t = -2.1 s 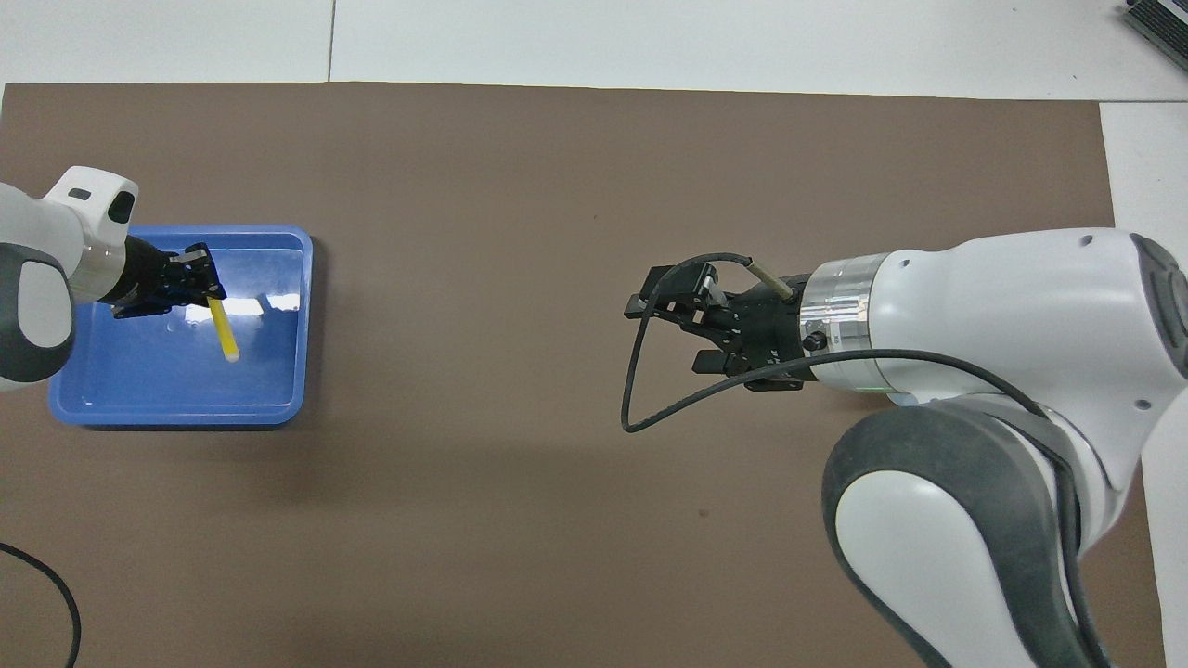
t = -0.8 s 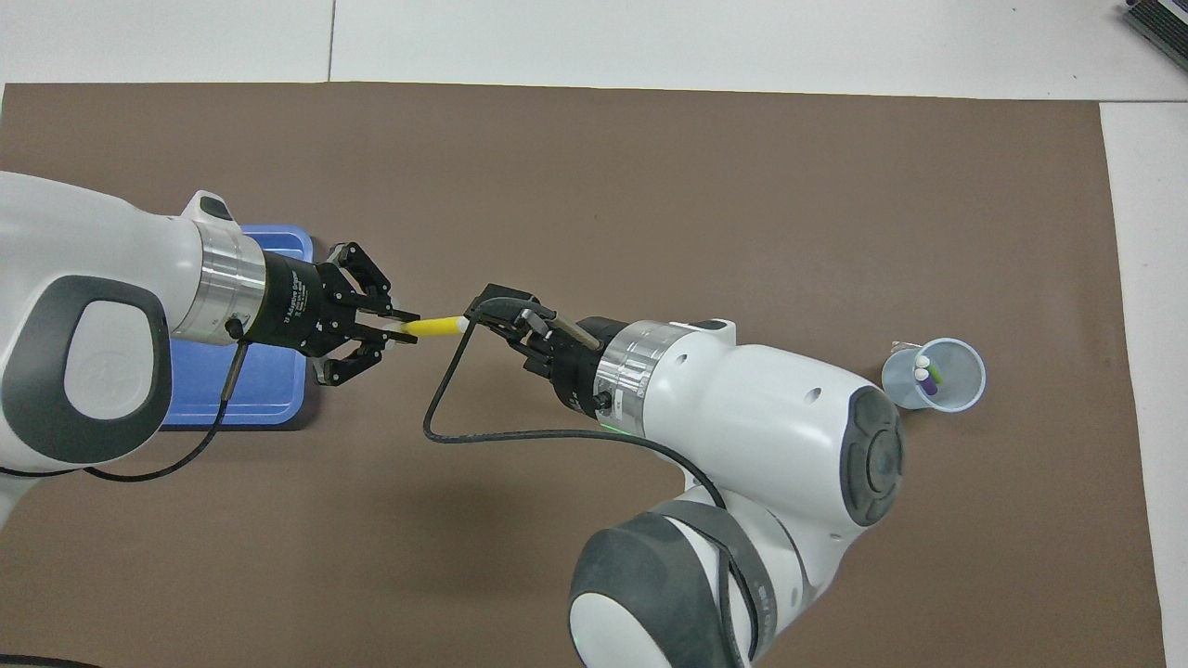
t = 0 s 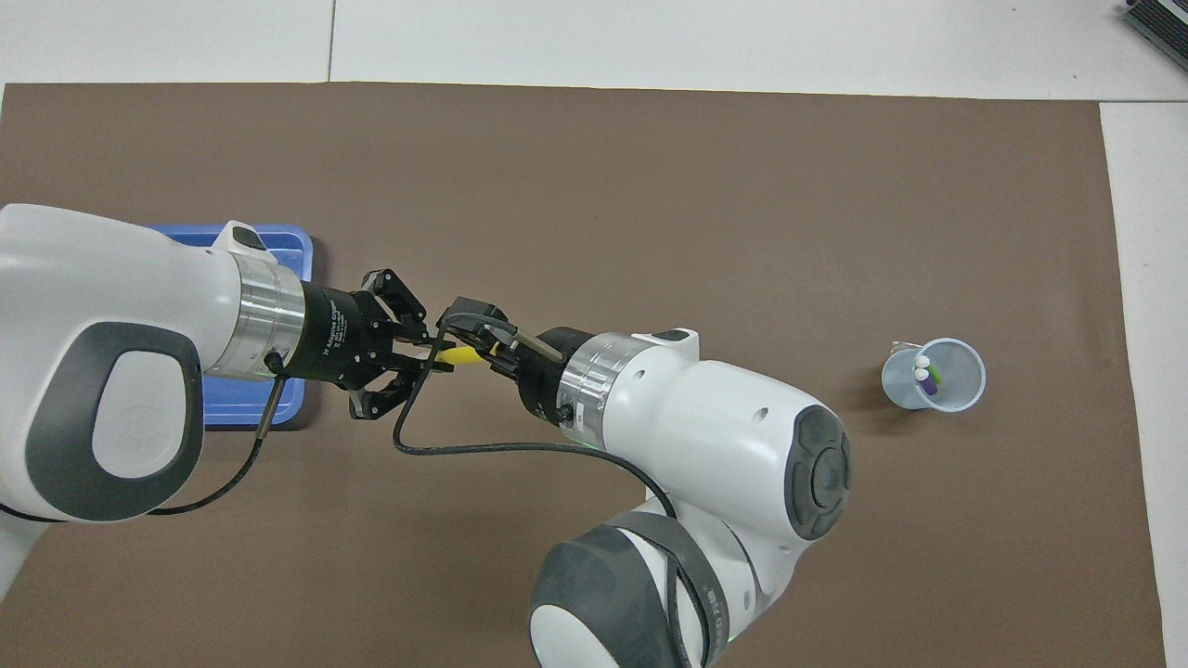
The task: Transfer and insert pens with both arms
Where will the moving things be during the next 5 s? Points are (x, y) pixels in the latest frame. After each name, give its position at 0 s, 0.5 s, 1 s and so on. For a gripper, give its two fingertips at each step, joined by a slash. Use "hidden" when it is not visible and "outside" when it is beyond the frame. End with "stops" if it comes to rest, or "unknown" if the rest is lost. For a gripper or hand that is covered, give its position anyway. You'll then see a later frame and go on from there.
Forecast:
yellow pen: (457, 354) (457, 354) (457, 354) (457, 355) (457, 356) (457, 358) (492, 371) (654, 391) (854, 403) hidden hidden
robot's left gripper: (445, 346)/(444, 362) (444, 346)/(443, 362) (444, 346)/(443, 362) (444, 346)/(443, 362) (444, 347)/(443, 363) (444, 345)/(443, 367) (442, 313)/(431, 403) (401, 362)/(349, 429) (233, 367)/(160, 404) (163, 325)/(76, 359) (115, 285)/(18, 319)
robot's right gripper: (496, 359)/(446, 319) (488, 354)/(450, 324) (480, 350)/(455, 330) (475, 349)/(457, 335) (473, 348)/(461, 338) (473, 350)/(461, 340) (486, 362)/(474, 353) (668, 389)/(653, 388) (880, 375)/(868, 384) (944, 355)/(935, 368) (956, 345)/(948, 357)

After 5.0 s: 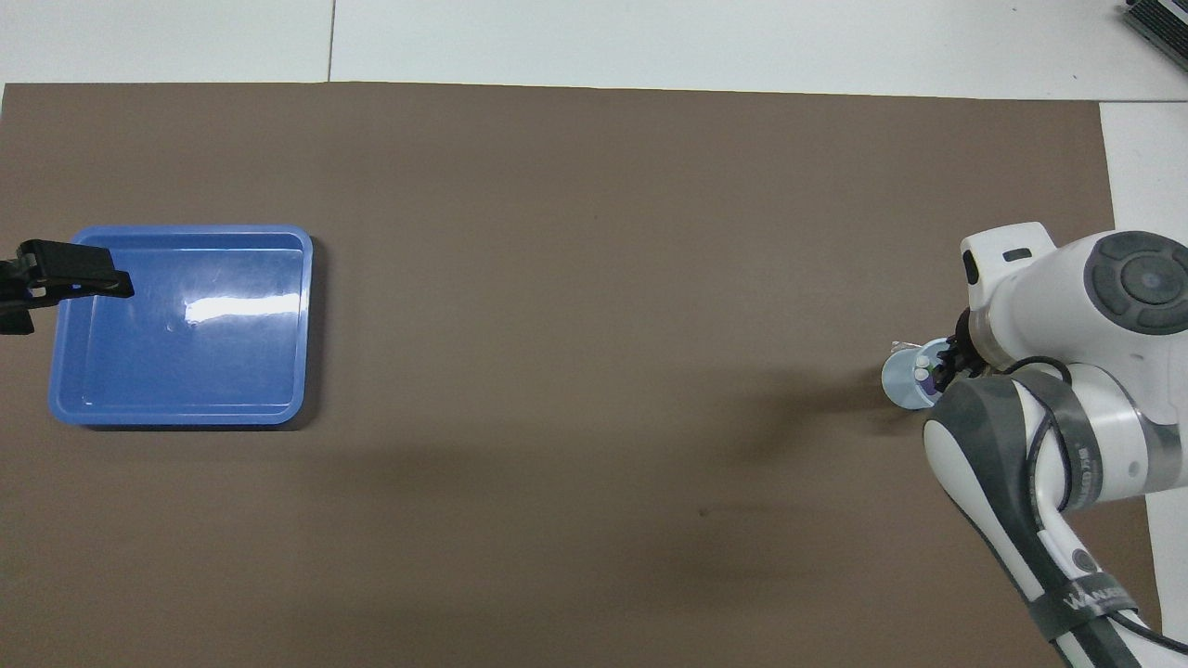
robot's left gripper: (117, 284)/(22, 319) (86, 299)/outside (125, 307)/(14, 321) (124, 312)/(16, 328) (129, 285)/(24, 300) (127, 258)/(22, 273) (127, 279)/(22, 295) (116, 283)/(10, 293) stops
robot's right gripper: (955, 345)/(947, 357) (982, 327)/(951, 373) (1056, 336)/(1003, 404) (1060, 285)/(997, 355) (1065, 300)/(984, 346) (1068, 306)/(985, 344) (1056, 310)/(970, 342) (1058, 311)/(972, 343) (1128, 313)/(1037, 333) (1114, 311)/(1024, 333) (1101, 309)/(1011, 333)

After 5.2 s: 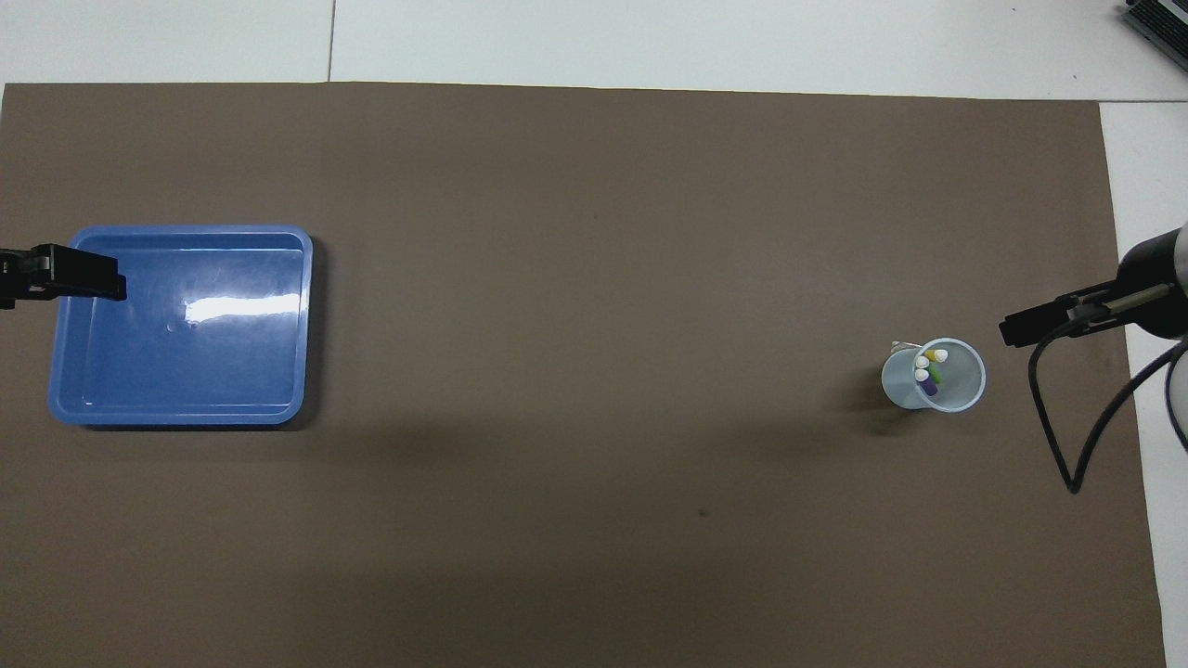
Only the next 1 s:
robot's right gripper: (1100, 309)/(1010, 332) (1094, 306)/(1004, 329) (1130, 309)/(1038, 326)

